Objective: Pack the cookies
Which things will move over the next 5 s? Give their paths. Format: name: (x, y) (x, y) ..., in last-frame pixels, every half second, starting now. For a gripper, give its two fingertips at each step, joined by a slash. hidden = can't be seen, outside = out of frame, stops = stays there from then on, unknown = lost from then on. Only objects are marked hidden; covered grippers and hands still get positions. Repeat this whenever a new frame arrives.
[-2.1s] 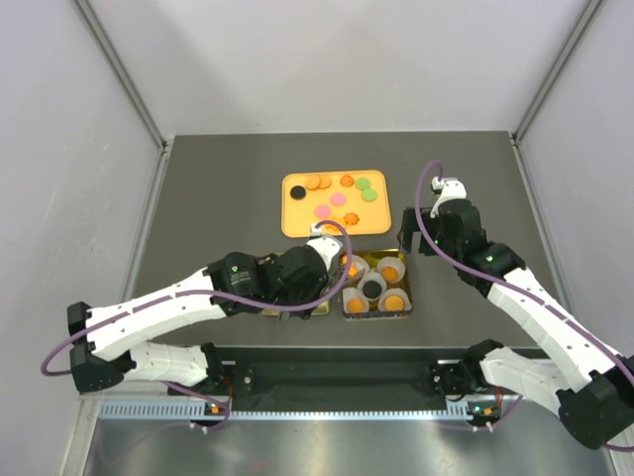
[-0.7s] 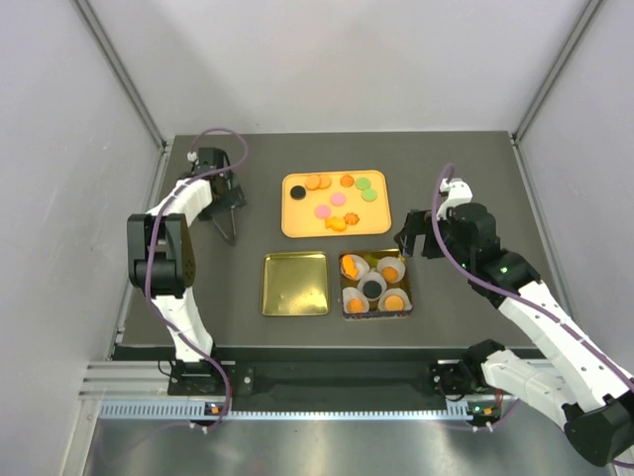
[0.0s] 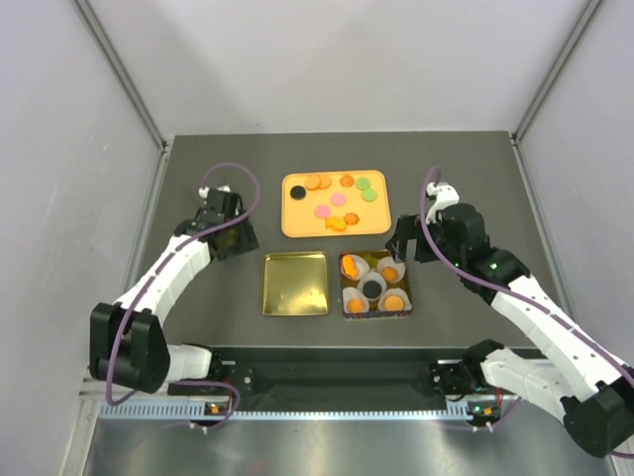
Santa tin lid with gold inside: (295, 284) (295, 282) (293, 272) (301, 249) (313, 243) (325, 237) (344, 224) (353, 210) (354, 208) (360, 206) (378, 216)
robot's left gripper: (237, 253)/(256, 246) (252, 289)/(266, 284) (260, 283)/(260, 283) (264, 251)/(264, 251) (277, 252)/(277, 252) (291, 247)/(291, 247) (300, 218)/(323, 225) (342, 242)/(361, 269) (345, 231)/(359, 255) (353, 228)/(355, 232) (366, 232)/(368, 235)
robot's right gripper: (387, 244)/(420, 238) (381, 248)/(412, 242) (377, 250)/(409, 244) (355, 245)/(386, 237) (330, 237)/(357, 231) (337, 227)/(338, 227) (356, 217)/(358, 218) (369, 202)/(371, 202) (371, 201)/(372, 202) (373, 198)/(375, 199) (375, 190)/(394, 203)

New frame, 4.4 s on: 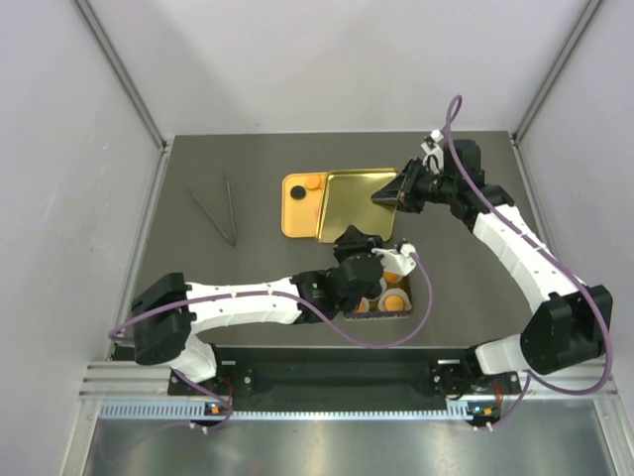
Santa tin lid with gold inside: (358, 205) (376, 215) (395, 224) (379, 224) (382, 249) (383, 262) (381, 267) (379, 271) (375, 272) (372, 272) (369, 274)
square tin of cookies in paper cups: (375, 284) (375, 284) (375, 284) (375, 284) (375, 284) (375, 284) (374, 284) (370, 284) (362, 285) (358, 285) (356, 285)
robot's left gripper: (352, 227)/(355, 232) (365, 231)/(367, 234) (381, 252)/(384, 255) (371, 232)/(373, 233) (373, 250)/(375, 250) (373, 263)/(374, 262) (370, 269)/(371, 268) (366, 270)/(367, 269) (363, 270)/(364, 269) (359, 270)/(360, 268) (357, 271)/(357, 270)
robot's right gripper: (373, 198)/(374, 199) (374, 191)/(392, 204) (422, 175)/(451, 186) (423, 211)/(454, 221) (408, 228)/(438, 235) (401, 241)/(429, 247) (394, 253)/(420, 260) (390, 258)/(414, 265) (388, 264)/(410, 271) (382, 270)/(402, 276) (378, 271)/(394, 276)

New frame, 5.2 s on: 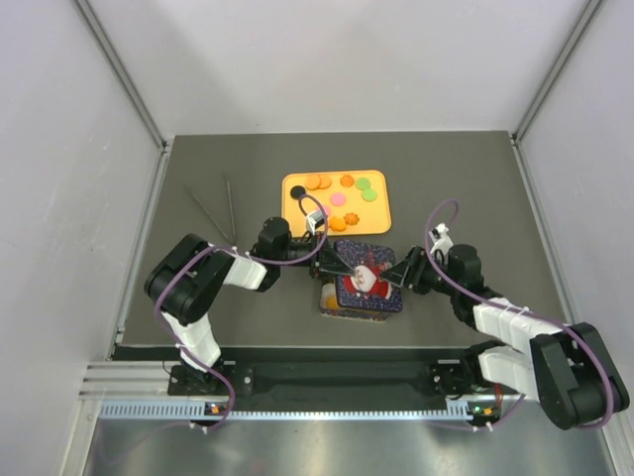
Santa tin lid with gold inside: (368, 276) (363, 278) (358, 278) (358, 279) (357, 279) (356, 279) (353, 279) (353, 279) (358, 278) stops
robot's left gripper: (354, 273)/(354, 271) (348, 275)/(349, 274) (337, 271)/(340, 267) (329, 268)/(333, 264) (323, 270)/(328, 266) (316, 272)/(323, 267) (310, 275)/(325, 267) (316, 287)/(331, 281) (324, 291)/(339, 285) (325, 293)/(340, 287) (323, 297)/(338, 291)
robot's right gripper: (380, 274)/(392, 278) (381, 276)/(391, 280) (381, 275)/(390, 279) (379, 278)/(389, 281) (378, 279)/(388, 282) (378, 279)/(389, 281) (372, 277)/(386, 279) (370, 275)/(388, 277) stops

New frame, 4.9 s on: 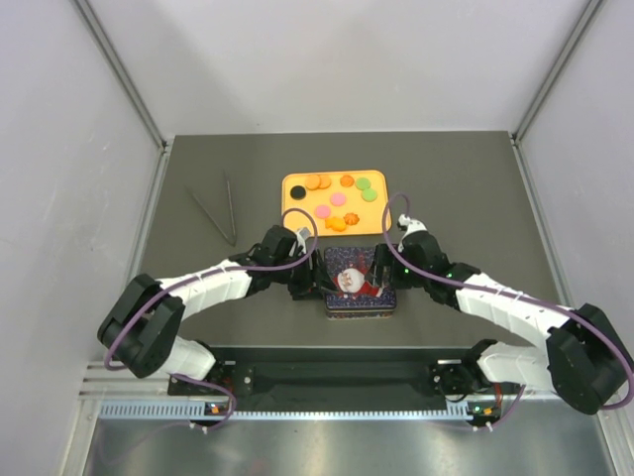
Santa tin lid with gold inside: (360, 279) (358, 280) (358, 280) (358, 281) (360, 285) (359, 288) (356, 287) (354, 288) (348, 294) stops
square tin of cookies in paper cups: (360, 285) (358, 286) (358, 286) (358, 287) (360, 291) (359, 293) (356, 292) (354, 293) (348, 299) stops
robot's left gripper: (323, 297)/(338, 291) (323, 297)/(335, 293) (323, 298)/(334, 293) (324, 299)/(335, 295) (324, 304)/(340, 298) (325, 307)/(341, 302) (327, 305)/(340, 299) (319, 303)/(341, 296) (307, 291)/(330, 283) (304, 312)/(327, 302) (321, 329)/(344, 318)
robot's right gripper: (367, 276)/(393, 276) (362, 281)/(390, 279) (365, 280)/(388, 278) (365, 280)/(390, 279) (364, 287)/(393, 284) (366, 289)/(391, 287) (369, 287)/(390, 287) (365, 289)/(386, 290) (362, 301)/(387, 302) (369, 285)/(399, 283) (355, 260)/(382, 253)

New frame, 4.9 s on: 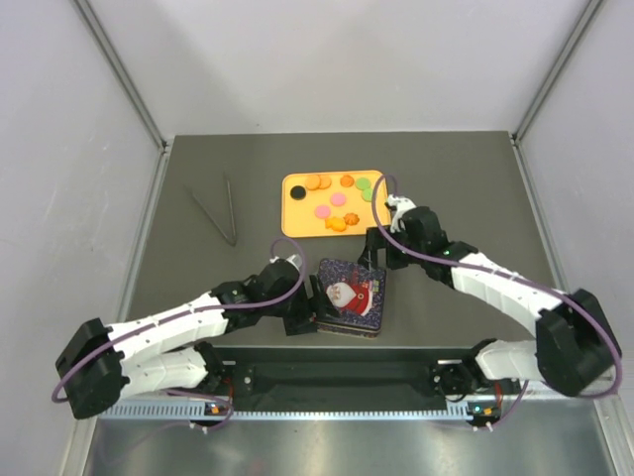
Santa tin lid with gold inside: (350, 295) (350, 294) (351, 290) (353, 282) stops
square tin of cookies in paper cups: (350, 299) (350, 299) (351, 296) (353, 288) stops
robot's left gripper: (318, 329)/(341, 318) (329, 332)/(351, 321) (323, 324)/(346, 312) (320, 302)/(339, 292) (318, 302)/(336, 292) (318, 301)/(336, 291) (316, 294)/(333, 287) (317, 289)/(332, 283) (317, 287)/(332, 281) (314, 283)/(335, 276) (316, 283)/(336, 276)
robot's right gripper: (360, 260)/(388, 254) (346, 267)/(370, 258) (350, 277)/(373, 269) (354, 279)/(380, 271) (346, 272)/(375, 266) (346, 272)/(375, 266) (353, 285)/(380, 279) (358, 288)/(382, 285) (365, 290)/(384, 289) stops

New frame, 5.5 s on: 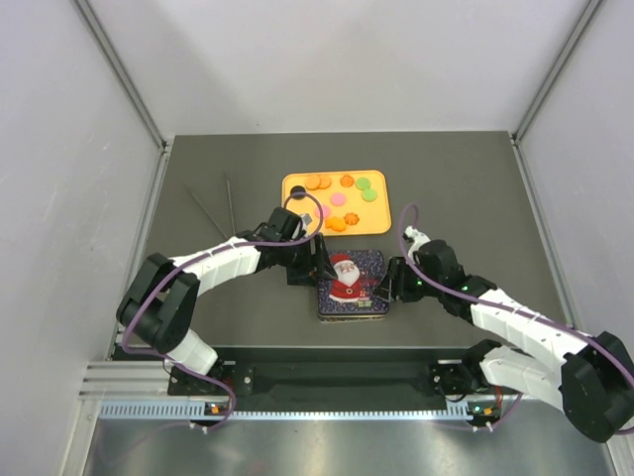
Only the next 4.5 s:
robot's right gripper: (374, 291)/(387, 291) (372, 296)/(394, 295) (373, 305)/(388, 306) (375, 307)/(385, 309) (375, 304)/(389, 305) (375, 302)/(389, 303) stops

